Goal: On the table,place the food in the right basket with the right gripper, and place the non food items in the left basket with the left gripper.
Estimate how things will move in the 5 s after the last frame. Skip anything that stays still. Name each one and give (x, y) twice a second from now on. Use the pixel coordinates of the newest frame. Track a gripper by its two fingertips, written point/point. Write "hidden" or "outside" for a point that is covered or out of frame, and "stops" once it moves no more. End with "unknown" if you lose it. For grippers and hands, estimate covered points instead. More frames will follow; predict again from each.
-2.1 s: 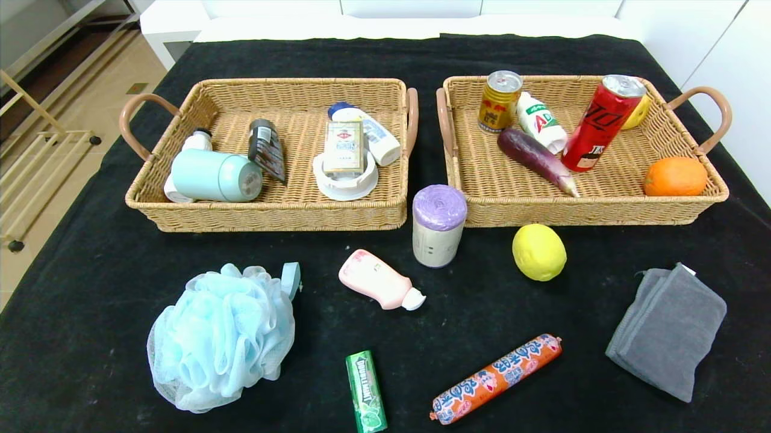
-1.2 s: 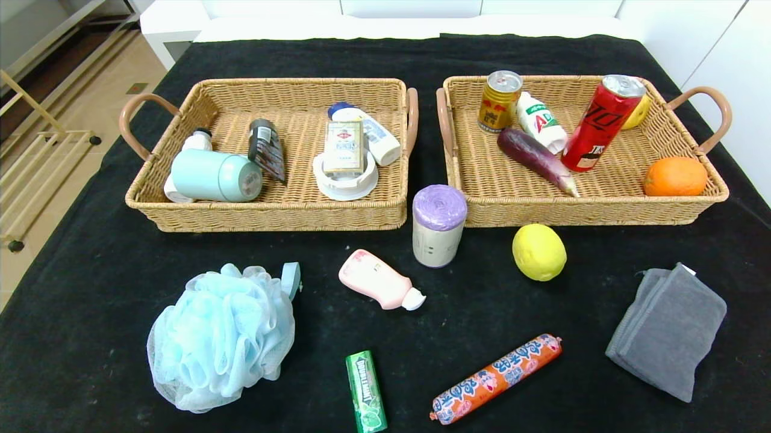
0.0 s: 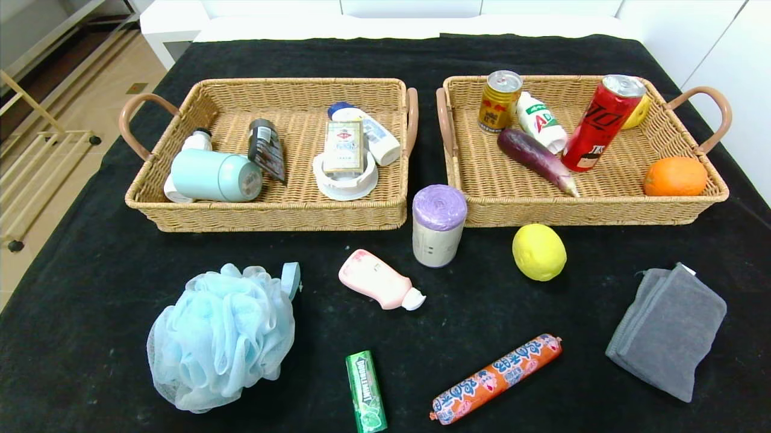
left gripper: outside (169, 315)/(188, 409) (237, 295)/(274, 369) (241, 291)/(279, 364) (233, 290)/(270, 365) stops
right gripper: outside (732, 330)/(770, 298) (663, 295)/(717, 265) (661, 295)/(725, 271) (671, 301)/(742, 283) (618, 279)/(678, 261) (548, 248)/(592, 230) (514, 236)/(563, 225) (506, 238)/(563, 232) (499, 245)/(567, 244) (502, 246)/(567, 248)

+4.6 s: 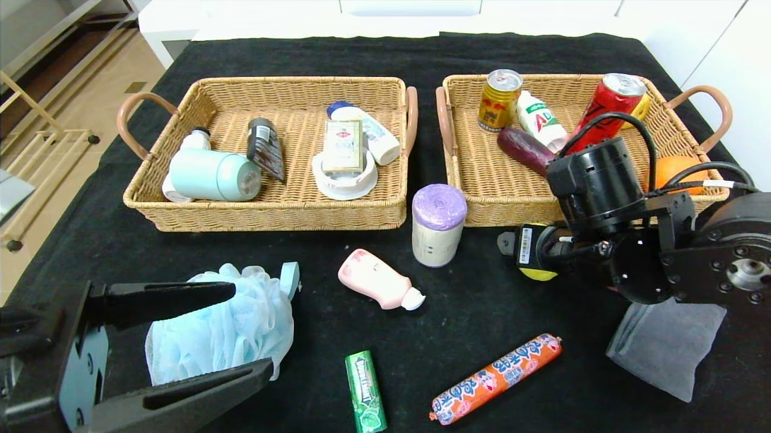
yellow lemon: (538, 251) (539, 251) (540, 251) (540, 251) (540, 251) (544, 236) (546, 190) (531, 153) (510, 147) (509, 158) (508, 168)
right gripper: (498, 244)/(567, 245) (503, 246)/(567, 249) (508, 248)/(567, 252) (508, 248)/(567, 253) (508, 248)/(568, 253) (510, 234)/(573, 238) (508, 189)/(577, 193) (495, 152)/(563, 157) (482, 146)/(542, 150) (488, 158)/(550, 160) (495, 170)/(558, 169)

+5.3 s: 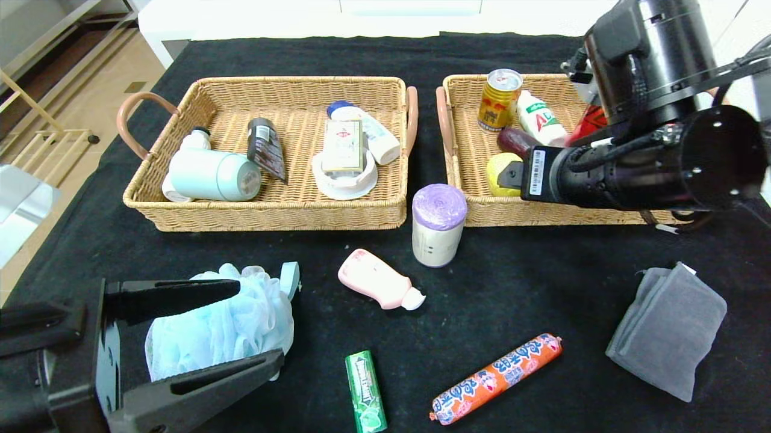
orange wrapped sausage: (496, 379) (496, 379) (496, 379) (496, 379) (496, 379) (498, 380) (501, 381) (501, 383) (497, 386) (502, 316) (509, 234)
left gripper: (240, 287)/(283, 357) (243, 290)/(288, 359) (245, 291)/(289, 360) (246, 292)/(291, 361) (248, 294)/(293, 361) stops
right gripper: (499, 178)/(564, 176) (511, 247)/(580, 264) (490, 301)/(565, 335) (469, 335)/(552, 374) (466, 350)/(543, 387) (473, 360)/(532, 388) (487, 367)/(521, 381) (489, 370)/(519, 382) (485, 374)/(515, 386) (490, 304)/(521, 315) (496, 224)/(528, 234)

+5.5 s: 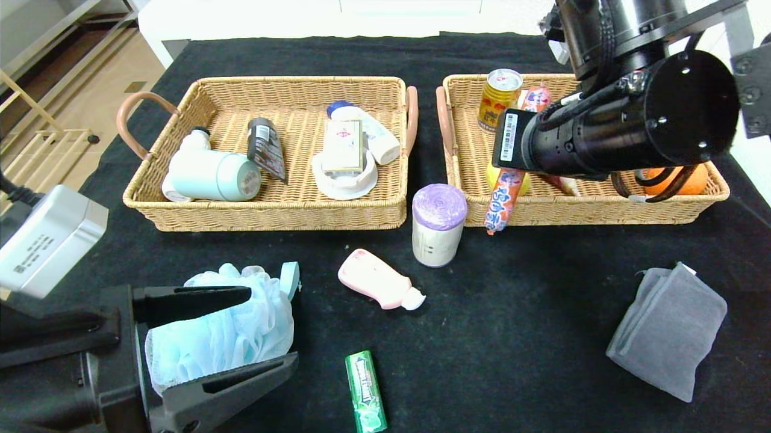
orange wrapped sausage: (516, 159) (517, 114) (512, 105) (487, 137) (481, 147) (481, 149) (481, 149) hidden hidden hidden hidden
left gripper: (251, 293)/(298, 360) (250, 292)/(297, 358) (249, 292)/(297, 357) (249, 291)/(298, 356) (246, 289)/(295, 353) (242, 285)/(291, 348) (237, 280)/(286, 341) (230, 275)/(280, 333) stops
right gripper: (502, 149)/(535, 158) (500, 110)/(532, 118) (495, 104)/(525, 112) (481, 111)/(533, 121) (477, 122)/(539, 130) (459, 154)/(528, 159) (425, 197)/(500, 199) (402, 209)/(479, 212) (399, 216)/(471, 219) (406, 220)/(469, 224) (410, 222)/(466, 225)

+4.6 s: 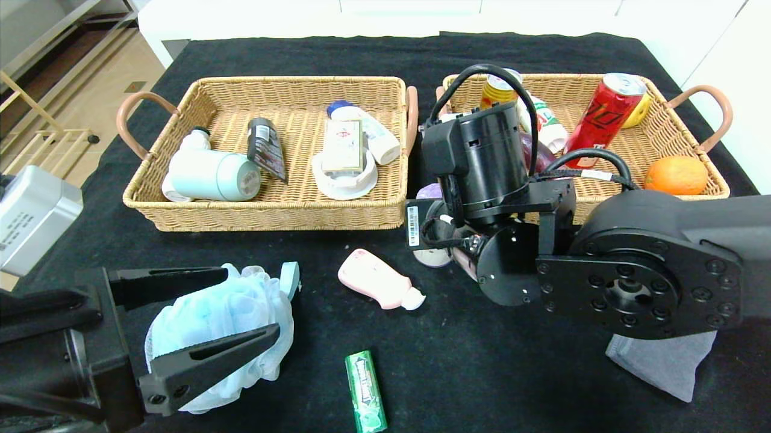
purple-topped cylindrical roll: (438, 225) (439, 225) (438, 218) (416, 174) (392, 131) (375, 136) (360, 142) (367, 158) (376, 174) stops
small cream box: (343, 147) (343, 147) (343, 147) (343, 147) (343, 147) (343, 147) (343, 147) (339, 141) (334, 135) stops
white round ashtray: (345, 173) (345, 173) (345, 173) (345, 173) (345, 173) (345, 173) (345, 173) (339, 167) (334, 160) stops
right gripper: (407, 221)/(469, 225) (411, 222)/(465, 225) (410, 215)/(465, 218) (385, 168)/(449, 174) (361, 120)/(424, 132) (347, 133)/(405, 137) (333, 145)/(388, 143) (328, 147)/(393, 144) (323, 146)/(399, 143) (337, 150)/(412, 145) (398, 166)/(465, 156)

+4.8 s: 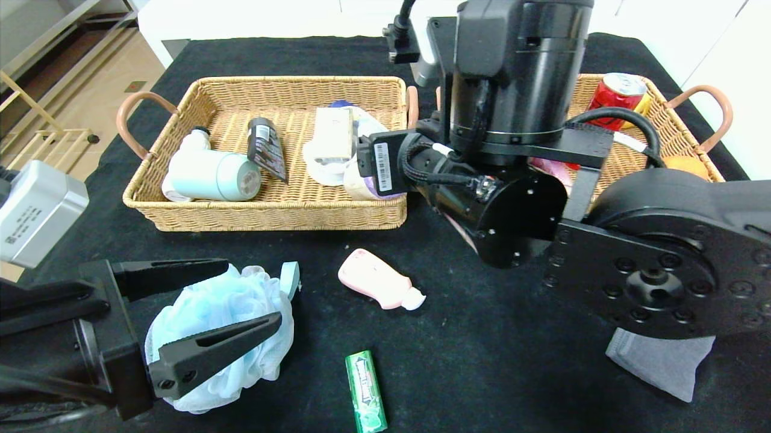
left gripper: (228, 265)/(281, 319) (229, 266)/(282, 321) (230, 269)/(283, 323) (230, 270)/(283, 325) (231, 273)/(284, 329) (232, 275)/(285, 333) (235, 278)/(287, 335) stops
right gripper: (357, 156)/(429, 149) (460, 180)/(518, 166) (556, 200)/(605, 187) (622, 236)/(664, 224) (654, 274)/(695, 268) (644, 292)/(693, 301) (641, 300)/(694, 319) (630, 305)/(699, 341) (616, 302)/(705, 354) (628, 317)/(702, 351) (640, 321)/(693, 345)

